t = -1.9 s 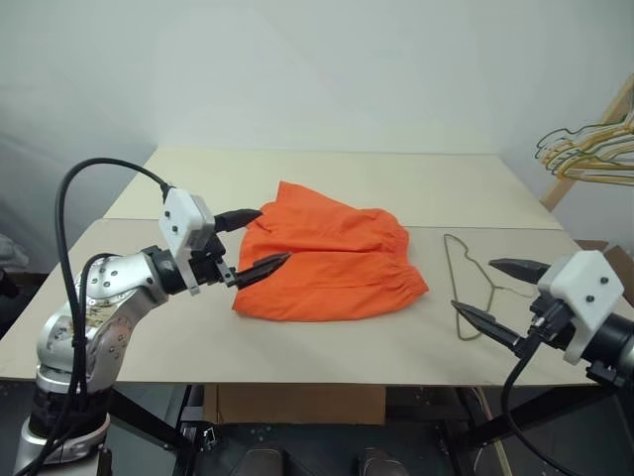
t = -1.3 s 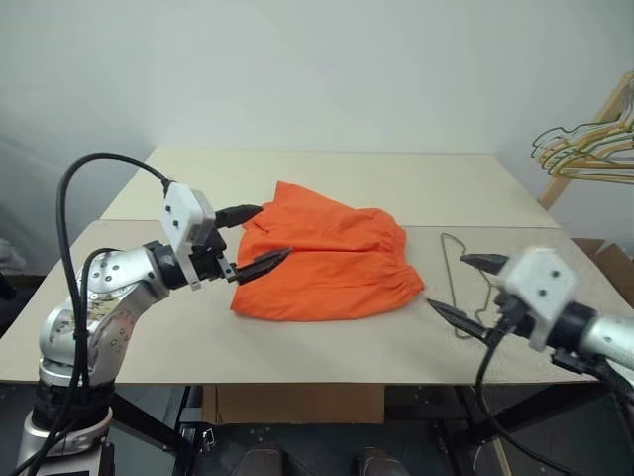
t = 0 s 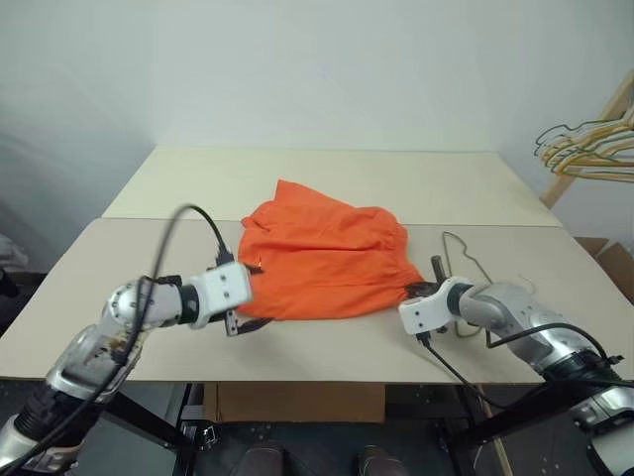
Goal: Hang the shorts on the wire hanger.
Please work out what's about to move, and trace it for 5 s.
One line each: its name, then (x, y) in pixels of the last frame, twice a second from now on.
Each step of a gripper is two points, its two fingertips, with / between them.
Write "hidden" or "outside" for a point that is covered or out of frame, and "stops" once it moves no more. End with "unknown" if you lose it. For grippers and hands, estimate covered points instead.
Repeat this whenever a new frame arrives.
orange shorts: (325, 260) (323, 257) (323, 253) (317, 236) (322, 74) (324, 218) (310, 293) (306, 315) (304, 321) stops
olive wire hanger: (475, 286) (475, 286) (475, 286) (475, 286) (479, 285) (459, 274) (452, 276) (455, 278) (456, 279) (457, 279) (456, 204)
left gripper: (265, 271)/(274, 318) (258, 291)/(260, 304) (248, 281)/(248, 286) (259, 228)/(259, 233) (229, 0)/(233, 3) (273, 228)/(273, 231) (235, 358)/(235, 363) (256, 312)/(243, 360) (299, 256)/(299, 309) (308, 244)/(313, 296) (314, 216)/(322, 267)
right gripper: (404, 287)/(406, 292) (399, 282)/(401, 287) (398, 288)/(400, 293) (393, 251)/(394, 256) (420, 50)/(422, 55) (412, 229)/(413, 234) (405, 317)/(409, 323) (434, 301)/(424, 338) (450, 301)/(442, 323) (457, 303)/(457, 312) (475, 261)/(476, 266)

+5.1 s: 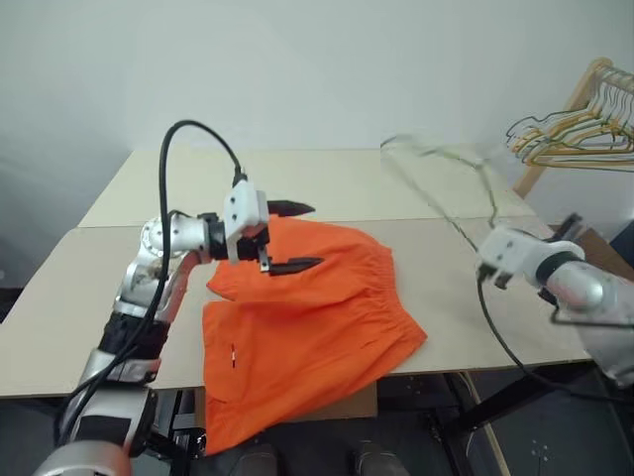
olive wire hanger: (456, 185) (390, 227) (379, 215) (380, 221) (381, 226) (382, 233) (446, 283) (456, 297) (452, 304) (442, 307) (432, 301)
left gripper: (316, 209)/(324, 260) (321, 211)/(325, 251) (324, 249)/(324, 264) (320, 248)/(320, 258) (316, 248)/(316, 252) (317, 247)/(316, 252) (288, 205)/(290, 249) (303, 224)/(303, 272) (305, 228)/(303, 277) (303, 228)/(302, 277) (302, 222)/(301, 271)
right gripper: (479, 250)/(480, 255) (450, 232)/(450, 237) (439, 218)/(440, 226) (432, 229)/(429, 248) (424, 239)/(419, 270) (424, 261)/(423, 265) (482, 344)/(483, 348) (485, 361)/(486, 365) (479, 366)/(480, 370) (464, 366)/(465, 370) (452, 358)/(453, 362)

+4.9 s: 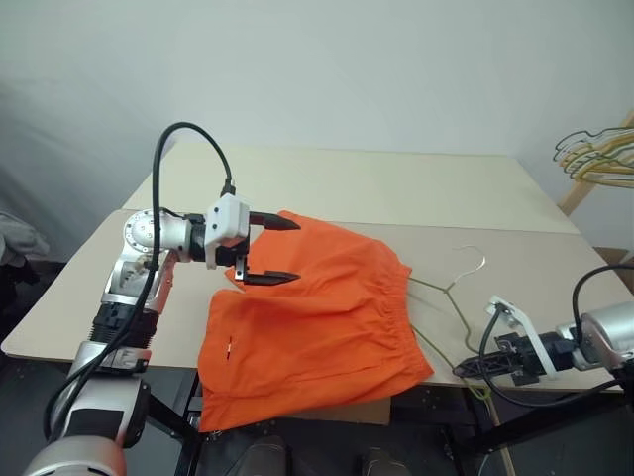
orange shorts: (309, 322) (318, 308) (308, 308) (298, 315) (295, 318) (296, 316) (301, 317) (305, 319) (330, 319) (342, 315) (344, 316)
olive wire hanger: (434, 312) (425, 254) (383, 230) (355, 232) (354, 234) (361, 230) (361, 227) (362, 225) (360, 238) (365, 231) (369, 237)
left gripper: (301, 228)/(300, 277) (303, 199)/(305, 248) (318, 198)/(308, 243) (316, 219)/(302, 256) (297, 238)/(296, 244) (302, 235)/(301, 240) (301, 235)/(300, 240) (300, 236)/(299, 241) (299, 240)/(298, 245) (301, 238)/(300, 242) (299, 247)/(298, 251)
right gripper: (453, 370)/(454, 374) (451, 311)/(452, 315) (428, 277)/(428, 281) (411, 270)/(411, 274) (422, 264)/(418, 273) (464, 245)/(447, 272) (438, 273)/(429, 290) (413, 300)/(411, 308) (432, 304)/(433, 308) (448, 299)/(449, 303) (445, 298)/(446, 302)

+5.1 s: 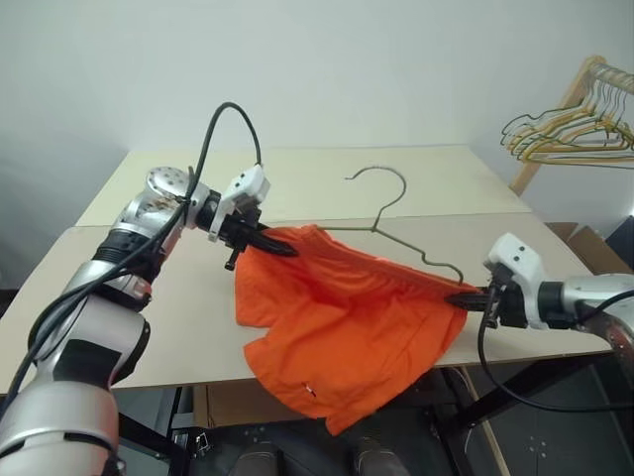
olive wire hanger: (369, 243) (356, 271) (355, 265) (354, 264) (354, 260) (358, 257) (366, 256) (372, 260) (379, 281) stops
left gripper: (298, 251)/(297, 255) (287, 264)/(285, 268) (289, 260)/(287, 264) (292, 258)/(290, 262) (291, 244)/(290, 256) (285, 229)/(285, 255) (270, 237)/(273, 264) (271, 222)/(268, 231) (267, 220)/(266, 225) (275, 228)/(269, 242) (283, 236)/(273, 259)
right gripper: (445, 297)/(446, 301) (449, 295)/(450, 298) (455, 264)/(439, 297) (397, 223)/(383, 246) (353, 246)/(351, 250) (358, 244)/(357, 248) (366, 242)/(365, 246) (372, 246)/(371, 250) (382, 265)/(381, 269) (379, 267)/(378, 271) (376, 269)/(375, 273)

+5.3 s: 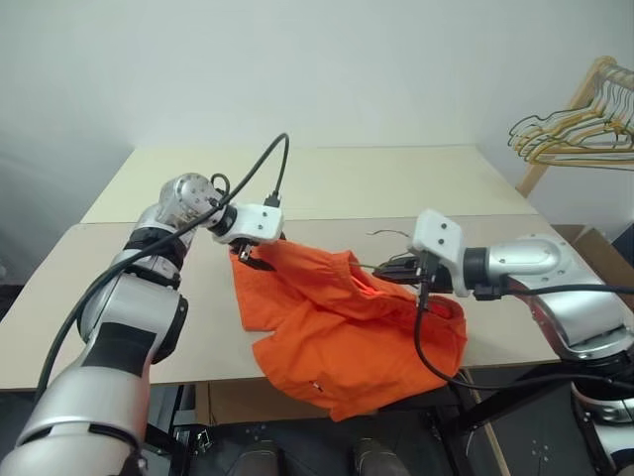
orange shorts: (346, 326) (345, 324) (343, 321) (342, 318) (340, 320) (342, 322) (351, 323) (361, 321) (363, 319) (366, 314) (366, 309)
olive wire hanger: (376, 283) (379, 285) (381, 289) (382, 293) (376, 283) (375, 274) (380, 264) (385, 255) (384, 253) (387, 247) (386, 240)
left gripper: (288, 241)/(275, 270) (276, 235)/(271, 255) (271, 225)/(267, 240) (266, 214)/(263, 224) (264, 221)/(260, 231) (261, 228)/(257, 237) (274, 212)/(267, 239) (310, 210)/(295, 252) (319, 243)/(310, 261) (313, 248)/(311, 252) (312, 245)/(310, 249)
right gripper: (373, 271)/(372, 275) (381, 274)/(380, 278) (388, 277)/(387, 281) (395, 281)/(394, 285) (382, 272)/(381, 276) (375, 262)/(374, 266) (380, 253)/(379, 257) (385, 244)/(384, 248) (380, 241)/(379, 246) (402, 218)/(392, 240) (453, 229)/(437, 269)

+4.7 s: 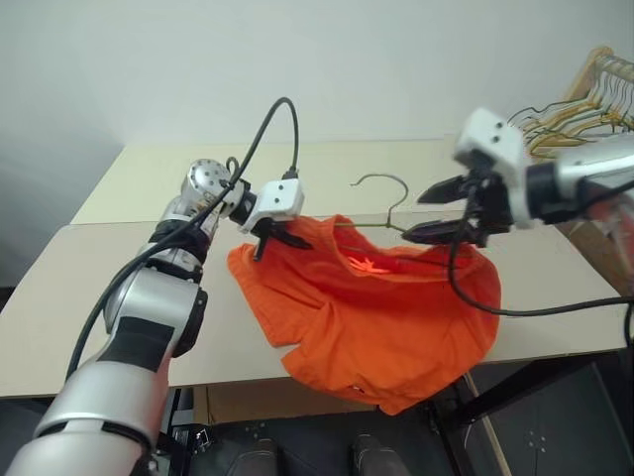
orange shorts: (369, 310) (364, 307) (361, 308) (364, 305) (424, 327) (567, 293) (594, 315) (603, 325) (601, 342) (598, 384) (606, 431)
olive wire hanger: (389, 242) (383, 239) (383, 238) (396, 244) (508, 254) hidden hidden hidden hidden hidden hidden
left gripper: (314, 245)/(312, 249) (311, 245)/(309, 249) (312, 244)/(310, 248) (321, 206)/(321, 242) (326, 121)/(343, 161) (344, 120)/(368, 153) (338, 122)/(364, 151) (337, 128)/(362, 158) (327, 135)/(353, 167) (299, 167)/(327, 201) (274, 200)/(302, 237)
right gripper: (417, 201)/(401, 236) (477, 247)/(462, 291) (456, 266)/(454, 272) (447, 301)/(447, 306) (502, 332)/(502, 337) outside outside outside outside outside (467, 199)/(426, 228)

